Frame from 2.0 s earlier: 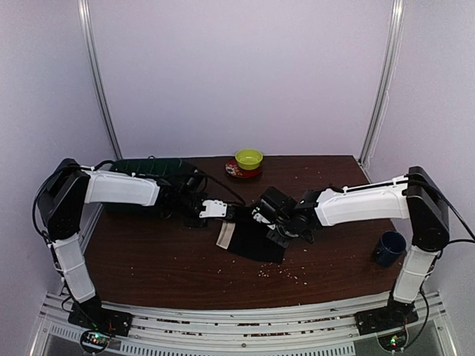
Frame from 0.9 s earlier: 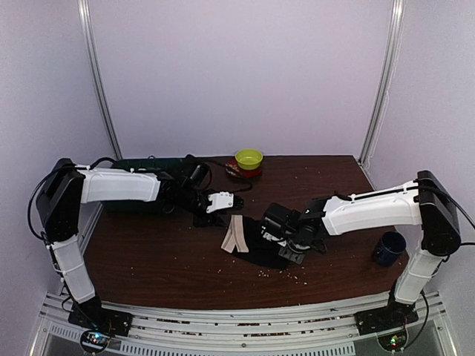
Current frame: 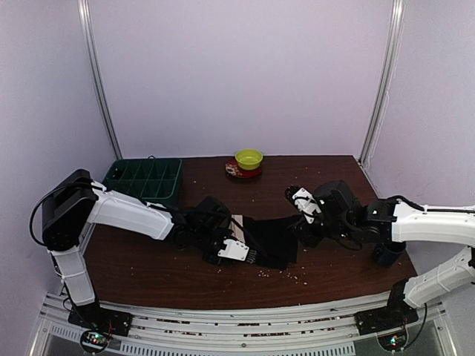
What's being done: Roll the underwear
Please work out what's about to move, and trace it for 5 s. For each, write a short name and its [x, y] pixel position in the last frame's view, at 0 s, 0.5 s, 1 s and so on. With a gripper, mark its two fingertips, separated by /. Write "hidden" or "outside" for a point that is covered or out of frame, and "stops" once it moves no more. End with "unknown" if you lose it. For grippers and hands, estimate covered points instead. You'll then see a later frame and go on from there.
left gripper: [239, 261]/[244, 248] [241, 259]/[244, 249] [240, 258]/[243, 248] [232, 251]/[236, 240] [226, 247]/[230, 237] [224, 246]/[229, 237] [224, 246]/[229, 237] [223, 243]/[228, 234] [222, 242]/[227, 233] [220, 242]/[225, 233] [227, 222]/[232, 214]
right gripper: [292, 234]/[289, 226] [292, 237]/[289, 228] [292, 237]/[289, 229] [290, 240]/[288, 232] [287, 251]/[284, 244] [275, 265]/[272, 258] [270, 269]/[268, 261] [273, 268]/[271, 260] [274, 267]/[272, 260] [267, 272]/[265, 265] [273, 254]/[270, 246]

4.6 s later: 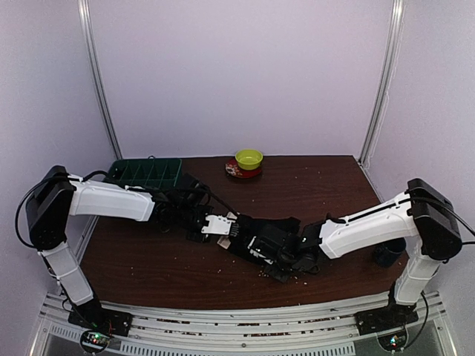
left gripper: [220, 242]/[225, 233] [229, 219]/[233, 211] [238, 196]/[241, 189] [235, 216]/[238, 210] [232, 219]/[235, 214] [229, 214]/[231, 209] [228, 209]/[227, 202] [226, 227]/[226, 219] [223, 245]/[224, 235] [222, 248]/[224, 238] [219, 245]/[224, 235]
right gripper: [266, 273]/[264, 266] [274, 251]/[271, 243] [282, 228]/[279, 221] [290, 232]/[288, 224] [292, 230]/[290, 222] [291, 221]/[288, 213] [289, 209]/[284, 201] [293, 215]/[288, 206] [297, 220]/[293, 211] [290, 233]/[286, 224] [273, 258]/[271, 247]

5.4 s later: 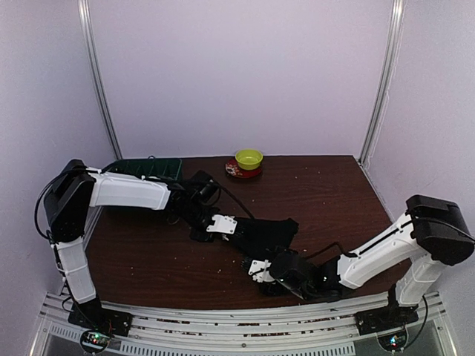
black underwear with beige waistband: [260, 238] [259, 237] [254, 241] [248, 246] [245, 252] [246, 250] [248, 247] [249, 246] [247, 249] [245, 245] [248, 235]
left gripper: [217, 241]/[223, 232] [214, 243]/[221, 234] [208, 244]/[215, 236] [202, 245]/[209, 237] [203, 245]/[211, 236] [196, 259]/[205, 241] [205, 269]/[211, 249] [216, 270]/[220, 254] [214, 267]/[218, 256] [207, 242]/[210, 235] [209, 224]/[212, 219]
right gripper: [259, 280]/[258, 268] [252, 268]/[253, 257] [256, 271]/[257, 261] [263, 277]/[262, 267] [275, 262]/[272, 255] [271, 255]/[269, 247] [272, 248]/[269, 241] [272, 246]/[270, 239] [275, 247]/[273, 241] [265, 245]/[263, 238] [269, 236]/[267, 230]

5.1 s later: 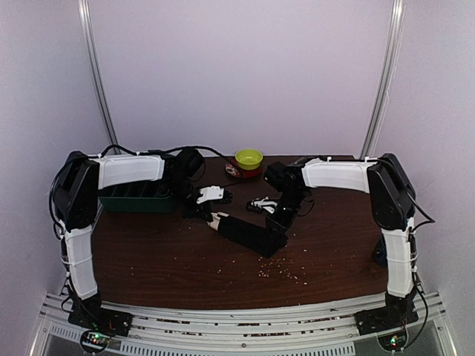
black underwear with beige waistband: [249, 234] [252, 230] [255, 226] [257, 227] [259, 227] [264, 225] [270, 222] [274, 220] [276, 216] [272, 218] [270, 219]
left gripper: [210, 221]/[213, 217] [218, 210]/[221, 206] [226, 202]/[229, 199] [225, 201]/[228, 197] [224, 201]/[228, 195] [231, 207]/[234, 202] [237, 214]/[241, 209] [243, 216]/[246, 211] [248, 212]/[251, 207] [244, 215]/[247, 209] [231, 219]/[232, 210]
right gripper: [270, 234]/[268, 228] [271, 234]/[269, 227] [272, 233]/[270, 226] [275, 231]/[273, 225] [280, 228]/[277, 221] [288, 224]/[284, 217] [295, 220]/[292, 213] [296, 220]/[292, 213] [297, 212]/[294, 205] [300, 207]/[297, 199] [303, 212]/[299, 204]

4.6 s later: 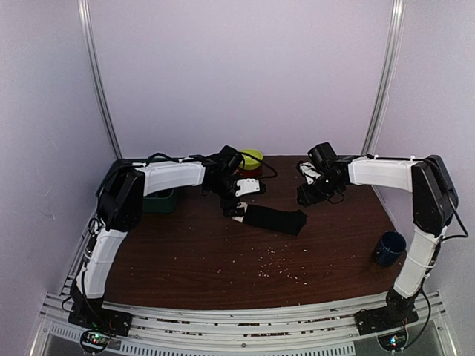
black underwear with beige waistband: [270, 219] [270, 219] [256, 223] [239, 228] [240, 227] [240, 225] [239, 224] [236, 226] [234, 229] [233, 233] [231, 237]
left gripper: [242, 216]/[245, 209] [227, 220]/[227, 211] [218, 231]/[218, 217] [213, 252]/[218, 234] [225, 261]/[232, 245] [239, 255]/[244, 242] [236, 251]/[240, 240] [227, 249]/[232, 238] [218, 246]/[225, 236] [208, 254]/[215, 240] [196, 262]/[204, 243]
right gripper: [301, 205]/[298, 198] [304, 214]/[300, 206] [281, 238]/[278, 229] [259, 257]/[255, 248] [276, 243]/[270, 233] [288, 236]/[279, 226] [279, 245]/[272, 236] [259, 256]/[255, 246] [240, 266]/[239, 254] [239, 268]/[238, 257] [238, 270]/[237, 259]

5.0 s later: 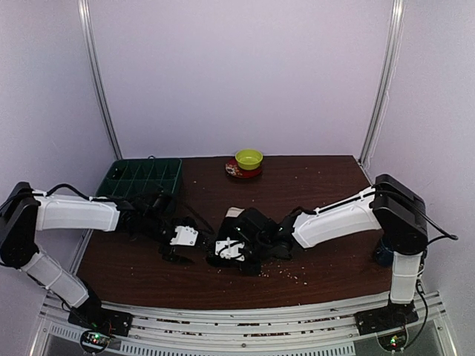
black underwear with beige waistband: [230, 237] [232, 239] [234, 240] [236, 240] [240, 239] [242, 239] [243, 238] [244, 238] [244, 238] [243, 238] [239, 242]
left gripper: [194, 263]/[203, 243] [201, 266]/[207, 249] [207, 268]/[212, 254] [215, 267]/[219, 256] [222, 267]/[226, 257] [226, 265]/[230, 256] [226, 262]/[232, 255] [226, 259]/[233, 255] [226, 257]/[234, 254] [221, 255]/[229, 251] [207, 260]/[217, 247]

